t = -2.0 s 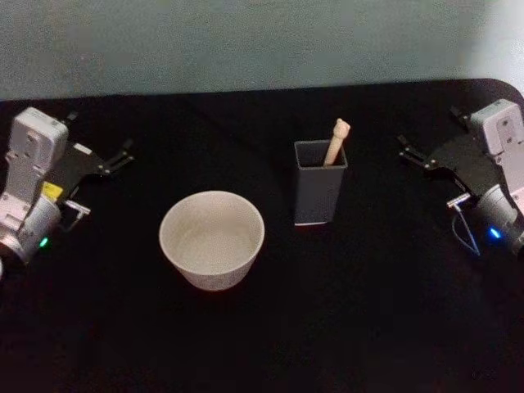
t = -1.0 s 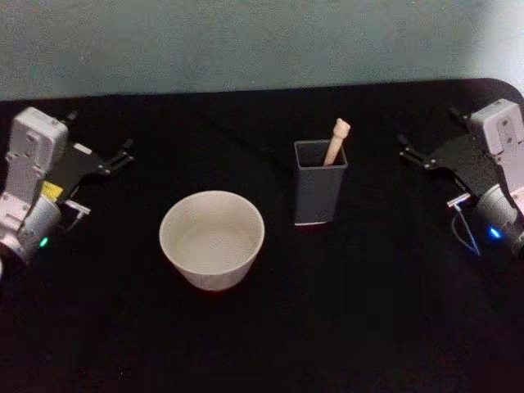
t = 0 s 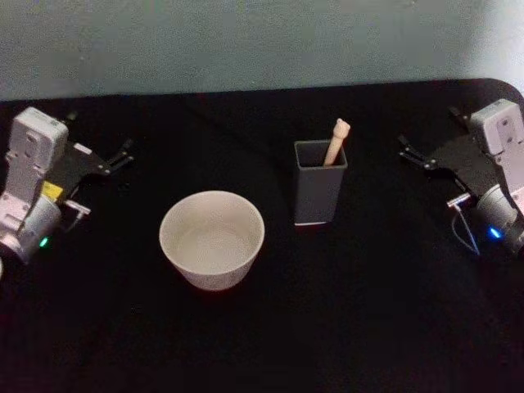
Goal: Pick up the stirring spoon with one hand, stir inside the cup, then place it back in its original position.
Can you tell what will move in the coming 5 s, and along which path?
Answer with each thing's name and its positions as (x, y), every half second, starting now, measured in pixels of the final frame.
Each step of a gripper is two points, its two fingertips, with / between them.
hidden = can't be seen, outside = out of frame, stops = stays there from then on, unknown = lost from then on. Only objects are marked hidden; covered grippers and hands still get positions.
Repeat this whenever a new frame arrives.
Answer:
robot's right gripper: (403, 138)/(451, 111) (397, 147)/(445, 121) (392, 161)/(438, 139) (370, 168)/(410, 146) (339, 153)/(379, 134) (321, 138)/(359, 120) (311, 133)/(349, 116) (313, 131)/(348, 116) (322, 127)/(340, 119) (329, 126)/(336, 122) (325, 118)/(333, 114)

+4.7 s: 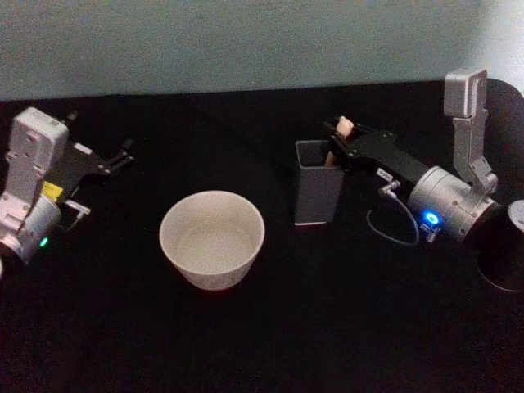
metal spoon with cream bear handle: (327, 166) (326, 160) (330, 142) (331, 118) (326, 101) (315, 95) (283, 120) (257, 145) (247, 172) (243, 195) (240, 206)
robot's right gripper: (328, 124)/(336, 121) (323, 114)/(331, 109) (322, 96)/(331, 90) (322, 67)/(331, 61) (318, 46)/(327, 41) (305, 39)/(314, 33) (270, 67)/(278, 61) (241, 95)/(248, 88) (230, 126)/(236, 119) (226, 154)/(232, 146) (221, 166)/(228, 157)

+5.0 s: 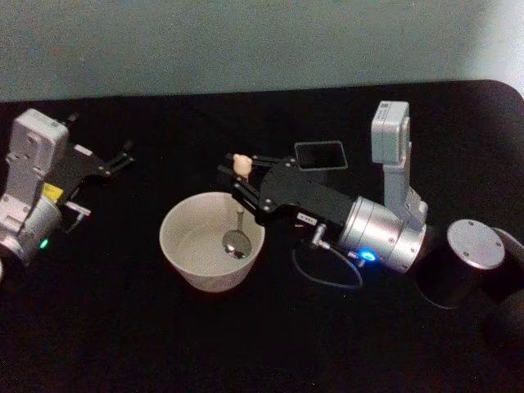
metal spoon with cream bear handle: (240, 206) (237, 216) (233, 220) (228, 224) (216, 224) (214, 213) (232, 207) (239, 213) (220, 223) (205, 220) (220, 202)
robot's right gripper: (221, 166)/(228, 157) (219, 174)/(225, 165) (214, 179)/(220, 171) (209, 183)/(215, 175) (194, 187)/(200, 178) (193, 172)/(199, 164) (214, 164)/(221, 157) (222, 176)/(228, 167) (201, 188)/(207, 179) (183, 184)/(189, 175) (195, 158)/(202, 151)

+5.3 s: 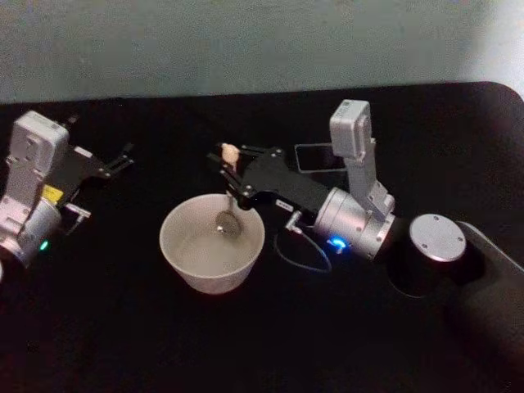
metal spoon with cream bear handle: (229, 192) (243, 201) (230, 217) (214, 216) (204, 212) (218, 198) (229, 201) (225, 204) (219, 206) (221, 199) (225, 187)
robot's right gripper: (212, 151)/(219, 144) (226, 161)/(233, 153) (211, 176)/(217, 168) (188, 185)/(195, 176) (181, 175)/(188, 167) (199, 158)/(207, 151) (213, 162)/(220, 154) (208, 172)/(215, 164) (198, 167)/(206, 159) (200, 161)/(207, 152) (202, 144)/(209, 136)

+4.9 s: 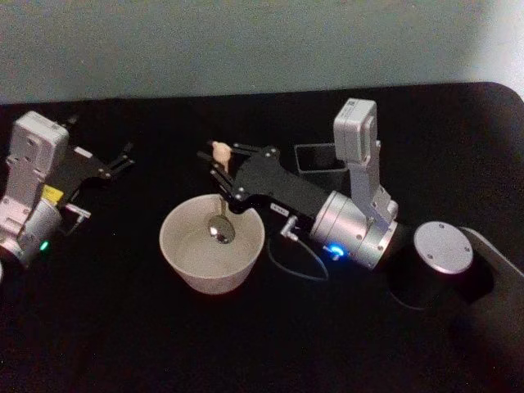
metal spoon with cream bear handle: (222, 193) (237, 161) (252, 128) (281, 101) (304, 88) (311, 94) (319, 100) (318, 109) (314, 124) (312, 138) (311, 148)
robot's right gripper: (201, 149)/(209, 141) (206, 120)/(214, 112) (229, 75)/(237, 67) (264, 48)/(273, 41) (297, 29)/(306, 23) (308, 38)/(318, 32) (307, 46)/(317, 40) (303, 59)/(312, 53) (298, 75)/(307, 69) (295, 91)/(304, 86) (297, 101)/(305, 96)

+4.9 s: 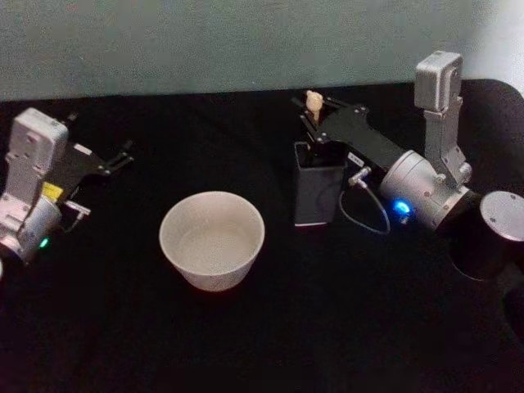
metal spoon with cream bear handle: (311, 146) (312, 155) (312, 160) (307, 168) (305, 172) stops
robot's right gripper: (296, 99)/(305, 94) (299, 110)/(307, 105) (299, 114)/(307, 109) (292, 115)/(312, 103) (283, 121)/(321, 98) (295, 97)/(338, 75) (364, 77)/(411, 66) (372, 121)/(420, 110) (369, 135)/(415, 123) stops

